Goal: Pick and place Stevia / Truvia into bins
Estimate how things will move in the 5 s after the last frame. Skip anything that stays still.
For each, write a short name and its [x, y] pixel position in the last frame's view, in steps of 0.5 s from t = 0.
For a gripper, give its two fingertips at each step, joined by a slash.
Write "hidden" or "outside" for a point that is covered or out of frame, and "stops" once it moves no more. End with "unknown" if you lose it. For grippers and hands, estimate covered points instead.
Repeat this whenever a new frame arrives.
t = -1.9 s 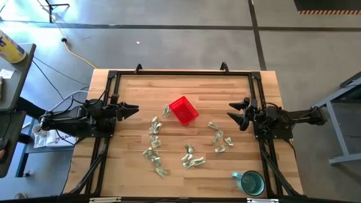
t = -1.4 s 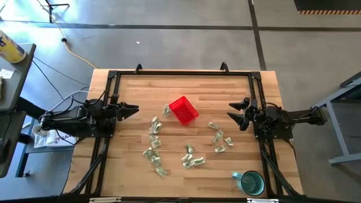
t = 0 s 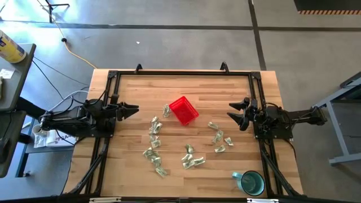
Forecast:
green-white sweetener packet: [213, 126] [213, 126] [213, 126] [213, 126] [213, 126] [213, 126] [213, 126] [213, 126] [213, 126] hidden [186, 108]
robot's left gripper: [139, 107]/[139, 110] [137, 100]/[138, 100] [139, 106]/[139, 107] [139, 105]/[139, 106] [139, 104]/[139, 107] stops
robot's right gripper: [227, 113]/[228, 105] [227, 113]/[228, 105] [227, 113]/[228, 105] [237, 97]/[234, 95] [223, 108]/[226, 107] [218, 127]/[224, 119] [212, 129]/[216, 120] [212, 130]/[214, 120] [213, 130]/[215, 121] [213, 126]/[213, 125] [189, 112]/[189, 111]

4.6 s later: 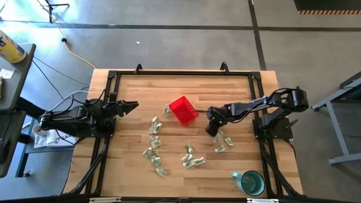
green-white sweetener packet: hidden [186, 108] [183, 111] [179, 113] stops
robot's left gripper: [138, 103]/[139, 104] [138, 103]/[139, 104] [139, 105]/[140, 107] [143, 106]/[145, 108] [152, 111]/[160, 112] [160, 111]/[167, 115] [164, 108]/[167, 110] [163, 111]/[166, 113] [162, 111]/[162, 111] [159, 107]/[159, 107] [154, 107]/[158, 110]
robot's right gripper: [210, 126]/[210, 125] [186, 110]/[186, 110] [181, 109]/[185, 103] [193, 107]/[197, 98] [215, 107]/[221, 100] [224, 110]/[232, 105] [222, 109]/[230, 104] [222, 109]/[230, 104] [222, 109]/[230, 104] [222, 107]/[230, 102] [221, 105]/[230, 101]

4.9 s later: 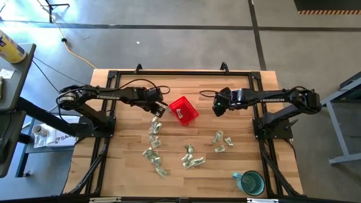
robot's left gripper: [153, 107]/[157, 109] [157, 102]/[161, 105] [158, 103]/[162, 107] [159, 100]/[162, 104] [158, 102]/[161, 106] [158, 106]/[159, 108] [161, 106]/[161, 106] [158, 107]/[158, 108] [154, 106]/[162, 110] [160, 109]/[163, 111] [163, 109]/[163, 110]

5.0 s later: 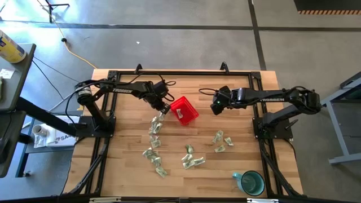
green-white sweetener packet: hidden [164, 105] [172, 106] [183, 108] stops
green-white sweetener packet: [155, 121] [155, 121] [155, 121] [155, 121] [155, 121] [155, 121] [155, 119] [155, 117] hidden hidden [180, 108]
robot's left gripper: [163, 109]/[163, 110] [163, 106]/[163, 107] [175, 99]/[175, 100] [167, 99]/[170, 106] [167, 95]/[167, 100] [168, 101]/[167, 108] [166, 106]/[166, 109] [155, 98]/[155, 98] [182, 103]/[182, 103] [172, 102]/[176, 111] [163, 102]/[166, 108]
robot's right gripper: [219, 104]/[227, 99] [219, 105]/[227, 100] [219, 103]/[228, 98] [219, 103]/[227, 98] [219, 105]/[227, 100] [218, 105]/[227, 100] [218, 105]/[227, 100] [218, 102]/[227, 98] [217, 106]/[225, 101] [216, 112]/[224, 106] [218, 131]/[225, 124]

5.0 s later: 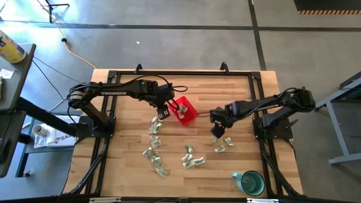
green-white sweetener packet: [217, 139] [216, 140] [215, 140] [214, 141] hidden hidden hidden hidden hidden [192, 110] [190, 112]
robot's left gripper: [163, 102]/[166, 108] [162, 103]/[164, 108] [165, 103]/[167, 108] [167, 111]/[169, 115] [162, 125]/[164, 129] [160, 127]/[163, 131] [160, 127]/[163, 131] [161, 121]/[164, 126] [164, 115]/[166, 118] [161, 116]/[163, 120] [153, 112]/[156, 115]
robot's right gripper: [218, 131]/[225, 124] [218, 141]/[221, 132] [218, 139]/[221, 130] [215, 133]/[216, 123] [216, 136]/[213, 127] [215, 141]/[210, 133] [213, 140]/[211, 135] [210, 133]/[210, 133] [206, 122]/[206, 121] [195, 111]/[195, 111] [189, 112]/[189, 112]

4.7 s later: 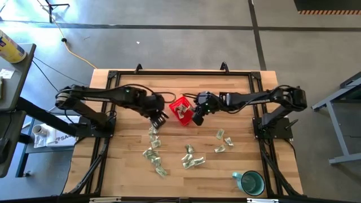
green-white sweetener packet: [192, 110] [189, 113] [189, 115] [190, 117] stops
robot's left gripper: [157, 113]/[160, 117] [154, 112]/[157, 116] [156, 111]/[159, 114] [165, 105]/[168, 109] [165, 106]/[168, 109] [165, 106]/[168, 109] [164, 106]/[166, 110] [164, 106]/[166, 110] [167, 105]/[169, 109] stops
robot's right gripper: [192, 111]/[192, 111] [188, 113]/[188, 112] [195, 118]/[199, 112] [220, 120]/[223, 115] [215, 120]/[219, 114] [215, 121]/[218, 115] [209, 121]/[211, 115] [206, 121]/[208, 114] stops

